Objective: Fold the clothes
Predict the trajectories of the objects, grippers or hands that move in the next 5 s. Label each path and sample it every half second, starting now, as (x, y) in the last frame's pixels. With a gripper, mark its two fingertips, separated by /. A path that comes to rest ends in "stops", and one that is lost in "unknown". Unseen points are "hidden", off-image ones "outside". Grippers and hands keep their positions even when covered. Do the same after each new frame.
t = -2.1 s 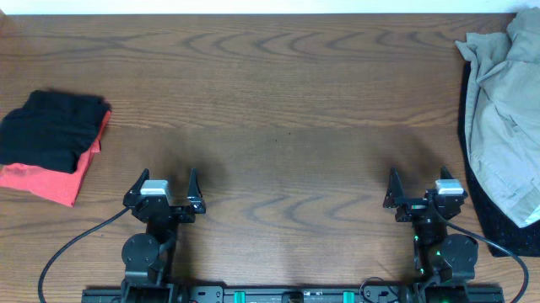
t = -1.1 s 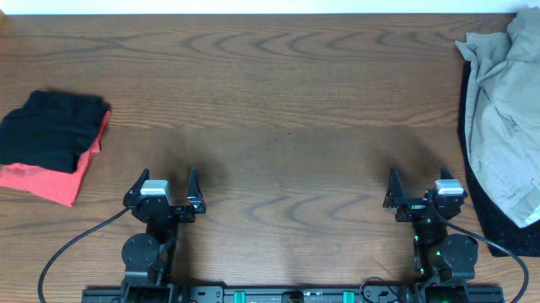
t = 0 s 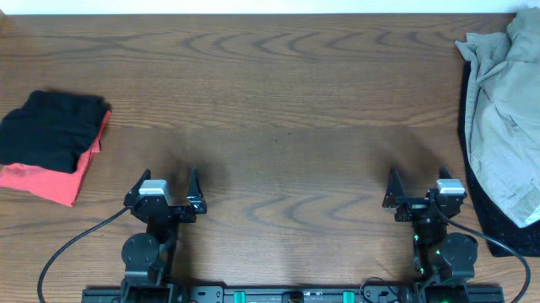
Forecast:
khaki shorts: (508, 120) (508, 120) (508, 120) (508, 120) (508, 120) (508, 117) (437, 123) (376, 131) (353, 137) (338, 144) (330, 151)
robot's left gripper: (151, 171)/(195, 171) (158, 164)/(201, 165) (167, 160)/(209, 161) (169, 162)/(210, 162) (170, 163)/(210, 163) (170, 162)/(210, 162) (169, 160)/(210, 160) (170, 158)/(211, 158) (218, 163)/(251, 164) (284, 201)/(285, 201) (255, 197)/(256, 197)
robot's right gripper: (393, 169)/(438, 169) (398, 161)/(444, 164) (420, 137)/(463, 146) (466, 156)/(491, 167) (474, 154)/(496, 165) (483, 159)/(483, 159) (401, 127)/(401, 127) (321, 134)/(356, 127) (382, 141)/(425, 147) (393, 140)/(436, 148) (364, 110)/(398, 107)

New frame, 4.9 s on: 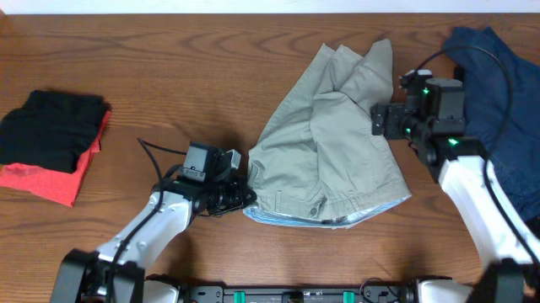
khaki shorts: (330, 151) (329, 152) (321, 148) (282, 131) (273, 127) (271, 129) (266, 134) (262, 137) (264, 136) (275, 133) (291, 138)
robot's left gripper: (256, 199)/(257, 198) (254, 196)/(254, 196) (229, 139)/(230, 139) (183, 118)/(214, 105) (209, 191)/(236, 174) (237, 204)/(243, 201) (204, 203)/(204, 203) (201, 202)/(202, 202) (201, 199)/(201, 199) (193, 177)/(194, 176) (188, 210)/(203, 201)
robot's right gripper: (373, 110)/(410, 109) (346, 123)/(356, 121) (407, 181)/(410, 182) (378, 191)/(384, 194) (372, 158)/(385, 163) (370, 141)/(385, 147) (365, 117)/(382, 124) (359, 116)/(374, 126) (370, 116)/(370, 116) (423, 112)/(423, 112) (444, 149)/(444, 149)

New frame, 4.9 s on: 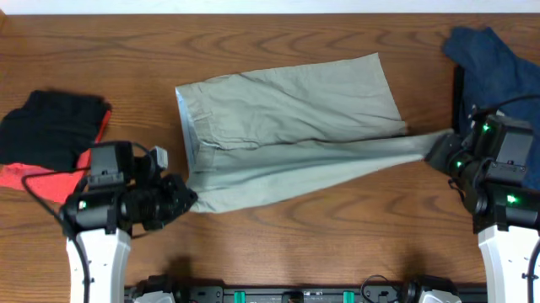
khaki shorts: (289, 135) (299, 152) (299, 152) (298, 150) (295, 146) (292, 142) (289, 142) (286, 143) (280, 145) (282, 136) (297, 131)
robot's left gripper: (194, 198)/(196, 197) (195, 232)/(213, 213) (221, 245)/(234, 229) (242, 254)/(256, 237) (247, 263)/(260, 243) (228, 220)/(229, 219) (199, 217)/(199, 216) (198, 220)/(199, 219) (191, 221)/(191, 221) (187, 220)/(187, 219) (179, 161)/(180, 160)
robot's right gripper: (440, 142)/(440, 142) (448, 154)/(448, 154) (444, 156)/(445, 157) (442, 156)/(445, 157) (441, 155)/(446, 158) (435, 172)/(444, 177) (405, 206)/(417, 215) (402, 210)/(402, 210) (411, 182)/(411, 182) (432, 170)/(432, 170) (441, 114)/(441, 114)

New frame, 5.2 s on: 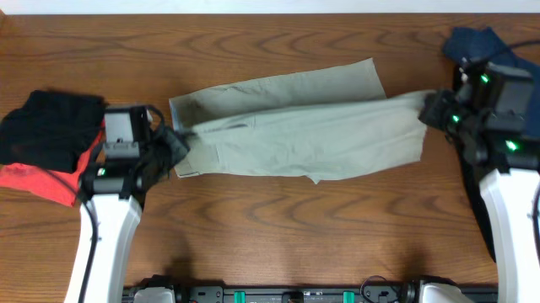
khaki shorts: (302, 130) (294, 125) (292, 124) (292, 124) (302, 125) (295, 126) (275, 134) (282, 128) (291, 126) (288, 129) (286, 131)
robot's left gripper: (176, 142)/(177, 141) (169, 110)/(180, 99) (163, 129)/(186, 109) (168, 133)/(185, 117) (203, 137)/(204, 137) (206, 121)/(206, 121) (225, 99)/(225, 99) (234, 101)/(235, 101) (284, 88)/(285, 88) (299, 87)/(312, 83) (238, 82)/(254, 75)
robot's right gripper: (428, 95)/(428, 95) (392, 68)/(398, 70) (375, 90)/(398, 99) (356, 100)/(379, 107) (331, 115)/(345, 116) (287, 133)/(297, 132) (236, 161)/(249, 155) (315, 121)/(332, 122) (321, 127)/(338, 127) (305, 136)/(326, 134) (336, 114)/(360, 116)

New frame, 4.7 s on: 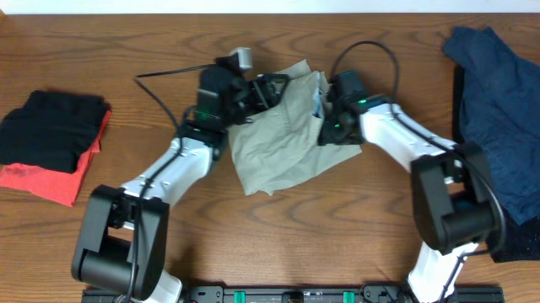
khaki shorts: (287, 131) (286, 130) (285, 130) (283, 128) (280, 127) (269, 121) (255, 115) (232, 111) (169, 113) (107, 115) (67, 116)
robot's left gripper: (272, 83)/(287, 77) (231, 87)/(249, 81) (231, 119)/(244, 115) (246, 171)/(254, 168) (210, 111)/(246, 107) (212, 126)/(245, 121) (253, 132)/(254, 132) (178, 95)/(179, 94) (37, 95)/(38, 94) (23, 133)/(48, 98) (44, 104)/(69, 68)
robot's right gripper: (320, 136)/(343, 136) (312, 125)/(337, 124) (297, 173)/(320, 170) (331, 129)/(364, 125) (331, 120)/(372, 114) (326, 135)/(366, 129) (326, 138)/(366, 132) (327, 140)/(367, 134) stops

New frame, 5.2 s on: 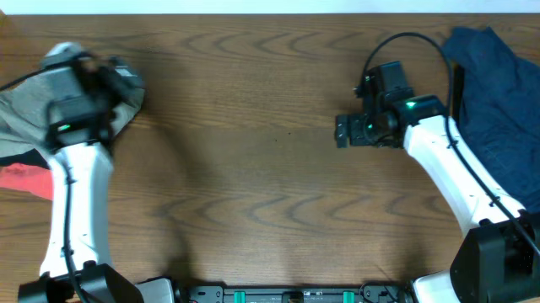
robot's left gripper: (95, 89)/(128, 62) (187, 157)/(228, 155) (168, 158)/(212, 153) (153, 174)/(199, 173) (156, 191)/(201, 189) (157, 201)/(201, 198) (157, 201)/(201, 198) (157, 201)/(201, 198) (157, 201)/(201, 198) (157, 204)/(200, 201) (156, 178)/(198, 175)
robot's right gripper: (337, 135)/(377, 134) (372, 151)/(413, 159) (381, 149)/(423, 155) (392, 192)/(435, 196) (389, 218)/(432, 224) (392, 195)/(436, 196) (388, 171)/(435, 166) stops

